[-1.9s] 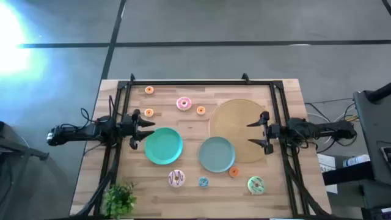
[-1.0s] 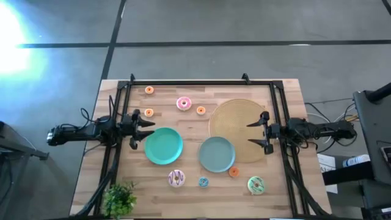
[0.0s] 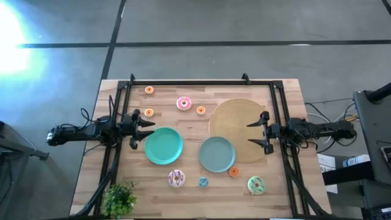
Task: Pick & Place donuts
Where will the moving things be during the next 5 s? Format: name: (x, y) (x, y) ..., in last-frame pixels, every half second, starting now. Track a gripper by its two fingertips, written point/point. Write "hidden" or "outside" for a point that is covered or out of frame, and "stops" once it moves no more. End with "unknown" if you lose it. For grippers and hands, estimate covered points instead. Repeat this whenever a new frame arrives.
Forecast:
robot's right gripper: (248, 139)/(246, 127) (248, 139)/(246, 127) (248, 139)/(246, 127) (248, 139)/(246, 127) (248, 139)/(246, 127) (248, 139)/(246, 127) (248, 139)/(246, 127) (248, 139)/(246, 127) (249, 138)/(246, 129) (248, 121)/(246, 123) (245, 119)/(244, 121)

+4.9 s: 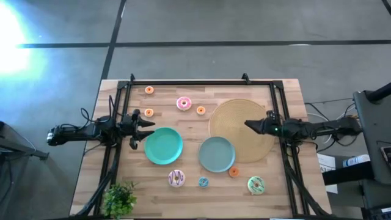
green frosted donut: (256, 185) (256, 185) (256, 185) (256, 185) (256, 185) (256, 185) (256, 185) (256, 182) (248, 170) (235, 153) (227, 152)
robot's right gripper: (245, 121)/(244, 123) (236, 128)/(236, 127) (252, 159)/(256, 152) (262, 180)/(263, 167) (257, 183)/(258, 170) (257, 181)/(257, 169) (256, 180)/(256, 168) (254, 179)/(254, 168) (255, 180)/(255, 178) (240, 154)/(241, 154) (231, 150)/(231, 150)

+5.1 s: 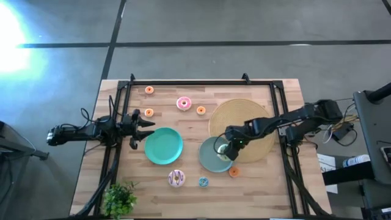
robot's left gripper: (155, 125)/(155, 131) (155, 125)/(155, 131) (155, 125)/(155, 132) (154, 124)/(153, 127) (152, 116)/(151, 116) stops
robot's right gripper: (229, 150)/(229, 150) (228, 147)/(231, 140) (207, 149)/(210, 141) (207, 144)/(210, 137) (195, 140)/(198, 134) (192, 132)/(197, 127) stops

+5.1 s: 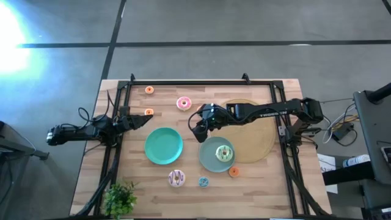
robot's left gripper: (153, 116)/(151, 116) (153, 116)/(151, 116) (153, 116)/(151, 116) (153, 116)/(151, 117) (153, 117)/(152, 117) (153, 117)/(152, 117) (153, 116)/(152, 117) (153, 116)/(152, 116) (152, 115)/(151, 115) (156, 115)/(157, 115) (170, 105)/(174, 108)
robot's right gripper: (192, 130)/(197, 124) (192, 130)/(197, 124) (192, 130)/(197, 124) (193, 129)/(198, 124) (197, 120)/(203, 117) (188, 100)/(194, 97) (185, 100)/(190, 96) (178, 94)/(183, 90) (180, 92)/(185, 85) (212, 96)/(219, 93) (215, 103)/(221, 99)

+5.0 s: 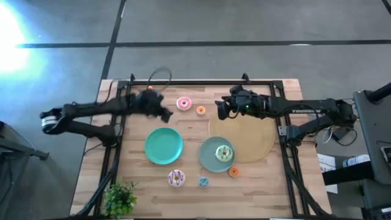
pink frosted donut: (184, 103) (184, 103) (185, 104) (186, 104) (192, 105) (208, 134) (211, 142) (215, 148) (216, 152) stops
robot's left gripper: (169, 108)/(173, 110) (177, 99)/(181, 101) (177, 97)/(181, 100) (182, 100)/(184, 102) (190, 103)/(190, 103) (206, 129)/(206, 129) (208, 142)/(208, 142) (215, 143)/(215, 143) (214, 146)/(214, 149) (202, 142)/(203, 148) (181, 147)/(181, 154)
robot's right gripper: (215, 102)/(221, 98) (221, 110)/(227, 105) (222, 105)/(229, 101) (222, 105)/(229, 101) (228, 101)/(235, 98) (233, 101)/(240, 98) (231, 103)/(238, 99) (232, 103)/(238, 100) (232, 104)/(239, 100) (231, 107)/(238, 102) (229, 113)/(235, 108)

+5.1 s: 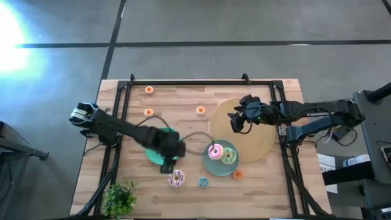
white donut with purple drizzle: (177, 178) (177, 178) (177, 178) (188, 174) (206, 167) (221, 162) (221, 165) stops
robot's left gripper: (179, 154)/(178, 161) (181, 168)/(178, 175) (183, 171)/(181, 177) (186, 172)/(186, 172) (216, 155)/(216, 155) (222, 155)/(222, 155) (222, 160)/(222, 160) (220, 159)/(221, 163) (209, 141)/(210, 146) (174, 101)/(177, 104) (150, 85)/(154, 86)
robot's right gripper: (228, 114)/(234, 109) (227, 116)/(233, 111) (228, 117)/(234, 112) (228, 118)/(234, 113) (232, 115)/(238, 111) (233, 119)/(238, 114) (234, 118)/(239, 113) (234, 117)/(239, 112) (234, 117)/(240, 113) (234, 117)/(240, 112) (235, 110)/(241, 105)

